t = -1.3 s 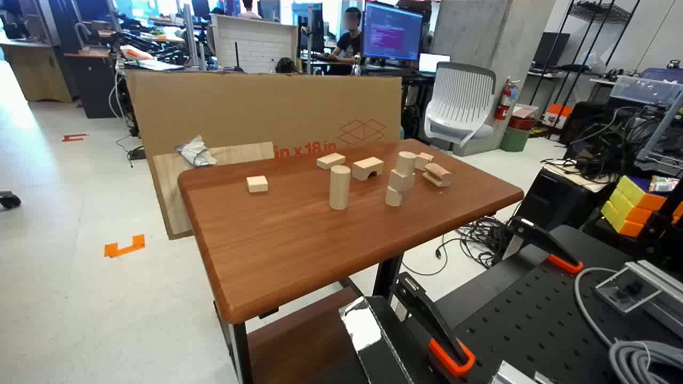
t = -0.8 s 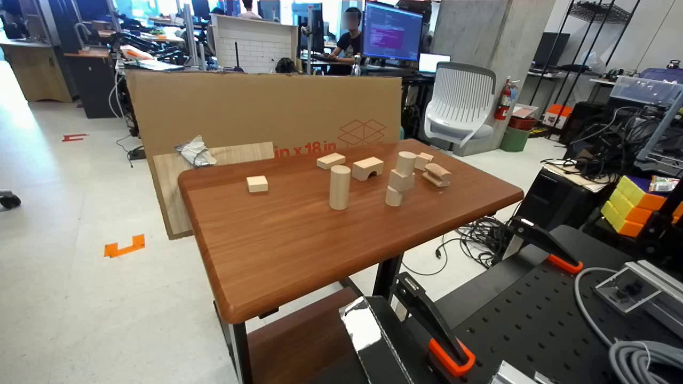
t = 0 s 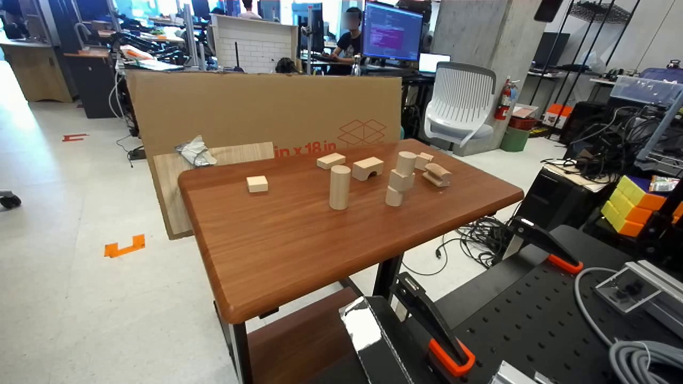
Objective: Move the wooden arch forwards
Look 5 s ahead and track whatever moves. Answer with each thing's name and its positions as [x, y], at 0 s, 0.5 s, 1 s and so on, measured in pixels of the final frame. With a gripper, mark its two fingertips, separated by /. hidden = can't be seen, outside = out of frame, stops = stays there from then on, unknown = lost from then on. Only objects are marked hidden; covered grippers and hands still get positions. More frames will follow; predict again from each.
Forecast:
wooden arch block: [368, 167] [368, 167] [368, 167] [368, 167] [368, 167] [368, 167] [368, 167] [360, 154] [346, 139] [336, 136] [330, 139]
gripper: [547, 18]/outside [466, 58]/[433, 52] [416, 95]/[383, 95] [404, 127]/[372, 133] [395, 144]/[365, 154] [391, 154]/[361, 165] [388, 168]/[365, 177] [378, 156]/[357, 164] [362, 138]/[340, 145] [353, 138]/[331, 145] [347, 142]/[325, 149]

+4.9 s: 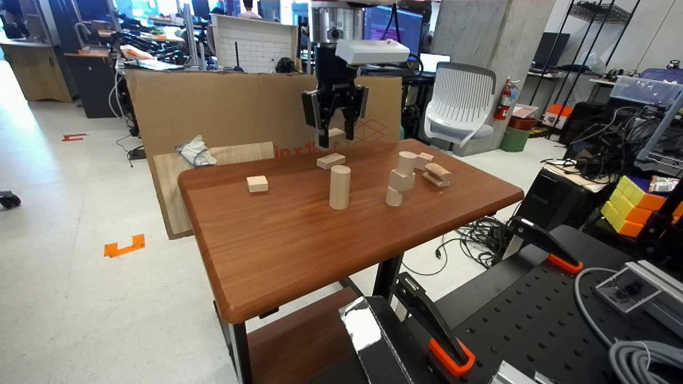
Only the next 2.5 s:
gripper: [348, 140]/[326, 147] [346, 146]/[324, 153] [349, 150]/[327, 157] [351, 150]/[326, 158] [350, 140]/[319, 150] [382, 95]/[348, 101]

